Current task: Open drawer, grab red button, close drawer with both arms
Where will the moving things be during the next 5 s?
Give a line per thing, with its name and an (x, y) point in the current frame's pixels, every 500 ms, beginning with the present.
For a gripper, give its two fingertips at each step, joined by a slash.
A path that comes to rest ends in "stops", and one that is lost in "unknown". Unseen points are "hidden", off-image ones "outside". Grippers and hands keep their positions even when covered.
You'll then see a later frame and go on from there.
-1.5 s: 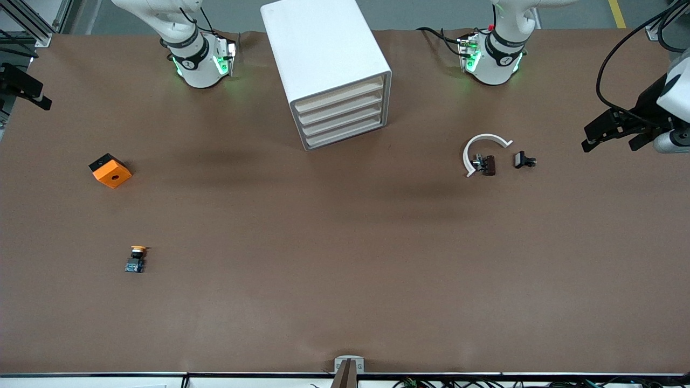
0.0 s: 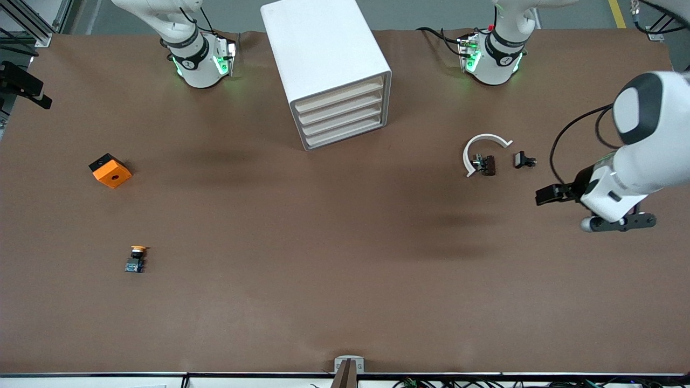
robot's left gripper: (539, 201)/(575, 198) (497, 214)/(529, 206) (453, 207)/(481, 190) (416, 183)/(438, 159) (398, 164)/(413, 136) (386, 140)/(400, 116) (376, 124)/(385, 103) (371, 115)/(376, 100) (368, 106)/(372, 95) (365, 96)/(367, 89) (366, 91)/(366, 90)
robot's right gripper: (4, 106)/(48, 106) (4, 106)/(49, 106) (4, 106)/(49, 106) outside/(44, 106) outside/(44, 106) (2, 111)/(47, 111) (13, 139)/(55, 140) (29, 162)/(68, 163) (26, 161)/(65, 163) (22, 159)/(62, 161) (18, 158)/(58, 161)

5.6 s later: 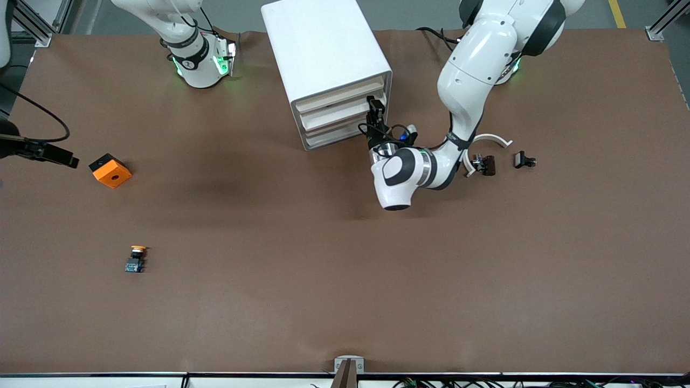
white drawer: (335, 93) (341, 105) (346, 116) (349, 124) stops
red push button: hidden (339, 108) (344, 118) (348, 127) stops
robot's left gripper: (369, 97)/(369, 95) (375, 110)/(376, 107) (381, 121)/(382, 119) (387, 132)/(388, 129) (390, 136)/(391, 132) (390, 146)/(396, 130) (389, 150)/(400, 129) (390, 155)/(409, 132) (394, 164)/(420, 144) (386, 197)/(412, 179) (378, 218)/(405, 203)
robot's right gripper: (36, 157)/(75, 164) (105, 149)/(138, 165) (197, 127)/(226, 149) (276, 115)/(302, 138) (306, 113)/(333, 133) (326, 119)/(352, 138) (330, 121)/(355, 139) (331, 122)/(356, 140) (333, 126)/(356, 145) stops

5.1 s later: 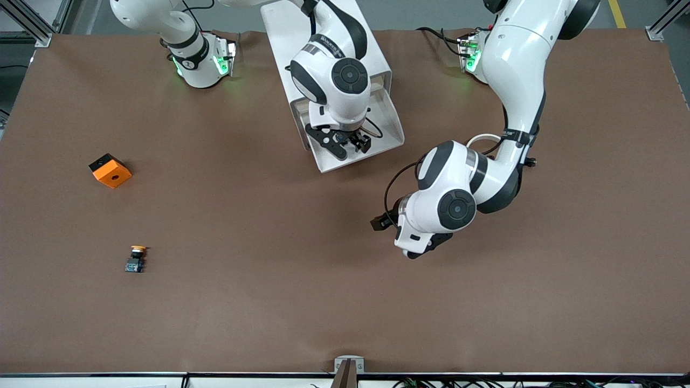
white drawer: (350, 127) (350, 127) (350, 127) (350, 127) (350, 127) (350, 127) (347, 122) (341, 108) (335, 91) stops
red push button: (349, 131) (350, 130) (349, 139) (294, 166) (217, 207) (177, 236) (171, 246) (166, 251) (165, 255) stops
robot's left gripper: (378, 220)/(404, 205) (381, 229)/(408, 215) (387, 224)/(416, 212) (387, 220)/(416, 209) (375, 197)/(404, 188) (360, 187)/(390, 180) (348, 166)/(377, 163) (339, 148)/(368, 145) (331, 133)/(360, 131) (329, 126)/(357, 123) (329, 121)/(356, 117)
robot's right gripper: (334, 129)/(357, 148) (341, 134)/(353, 143) (340, 142)/(350, 150) (285, 173)/(299, 180) (193, 224)/(207, 228) (168, 246)/(181, 248) (161, 256)/(173, 258) (158, 257)/(170, 259) (158, 263)/(170, 264) stops

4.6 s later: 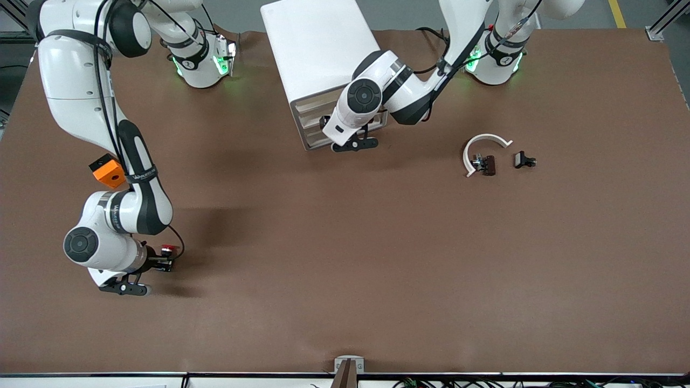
robot's left gripper: (329, 125)/(357, 122) (329, 122)/(356, 117) (332, 134)/(359, 128) (351, 157)/(379, 149) (385, 152)/(416, 145) (442, 136)/(475, 134) (489, 128)/(522, 128) (519, 130)/(553, 129) (530, 148)/(566, 147) (540, 154)/(576, 153) (576, 138)/(618, 134)
robot's right gripper: (157, 264)/(169, 266) (157, 265)/(170, 266) (157, 265)/(170, 266) (145, 271)/(171, 274) (134, 265)/(164, 269) (93, 239)/(129, 243) (55, 192)/(95, 195) (51, 174)/(91, 178) (50, 172)/(90, 174) (20, 149)/(63, 152) (21, 141)/(64, 144)

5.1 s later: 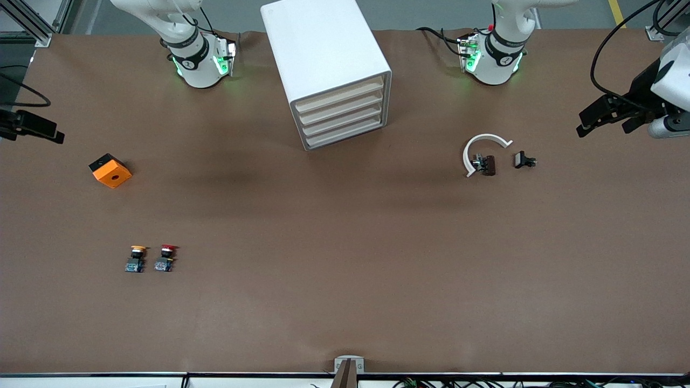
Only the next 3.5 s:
robot's left gripper: (580, 134)/(622, 130) (584, 133)/(627, 130) (593, 132)/(638, 132) stops
robot's right gripper: (18, 137)/(61, 140) (22, 125)/(65, 127) (29, 125)/(71, 127) (30, 118)/(71, 120) (31, 115)/(72, 117) stops

